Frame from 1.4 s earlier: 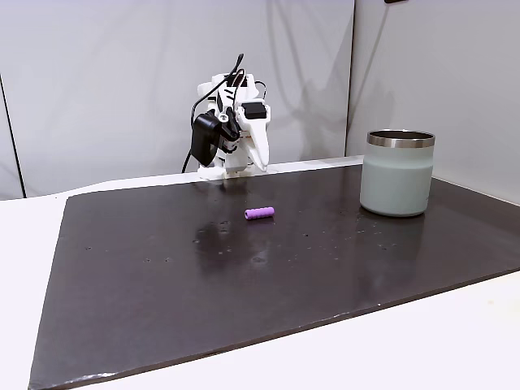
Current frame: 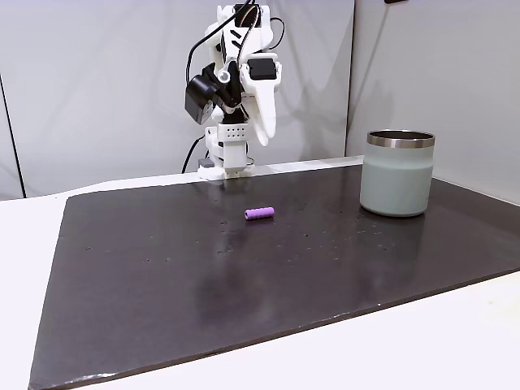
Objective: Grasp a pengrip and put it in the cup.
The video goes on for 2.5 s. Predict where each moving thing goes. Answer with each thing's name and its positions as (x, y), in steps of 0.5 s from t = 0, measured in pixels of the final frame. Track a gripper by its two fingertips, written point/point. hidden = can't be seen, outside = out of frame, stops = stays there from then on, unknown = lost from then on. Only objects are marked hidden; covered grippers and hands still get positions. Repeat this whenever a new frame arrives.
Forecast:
purple pen grip: (259, 213) (259, 213) (259, 213) (258, 211) (292, 128) (359, 90)
white robot gripper: (271, 137)/(265, 145) (265, 180)/(261, 178) (259, 222)/(257, 210) (258, 217)/(257, 210) (291, 132)/(288, 128) (363, 92)/(353, 91)

